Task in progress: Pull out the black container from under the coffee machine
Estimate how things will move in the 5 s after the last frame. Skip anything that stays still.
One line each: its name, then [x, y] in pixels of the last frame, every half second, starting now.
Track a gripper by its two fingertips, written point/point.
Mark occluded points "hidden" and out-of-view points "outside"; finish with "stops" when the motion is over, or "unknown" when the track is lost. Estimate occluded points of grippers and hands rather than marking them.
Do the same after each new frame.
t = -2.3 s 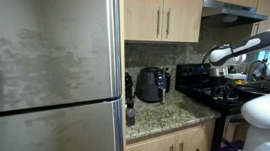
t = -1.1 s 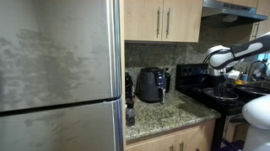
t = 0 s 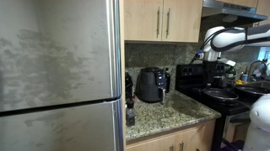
gripper: [204, 84]/[208, 88] [196, 90]/[202, 95] [195, 90]/[200, 94] [190, 87]/[192, 91] [188, 86]/[190, 90] [185, 84]/[185, 88] [186, 85]/[184, 87] [182, 74]/[177, 76] [184, 71]/[179, 73] [182, 87]/[176, 87] [182, 87]/[176, 87]

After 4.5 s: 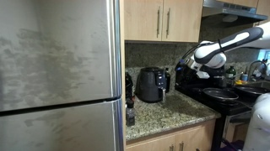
gripper: [182, 87]/[176, 88] [182, 87]/[176, 88] [176, 89]/[169, 91] [176, 89]/[169, 91] [173, 88]/[166, 90] [175, 91]/[167, 93] [174, 89]/[167, 91] [172, 88]/[165, 89] [166, 94]/[159, 95] [164, 93]/[160, 94] [165, 94]/[162, 96]

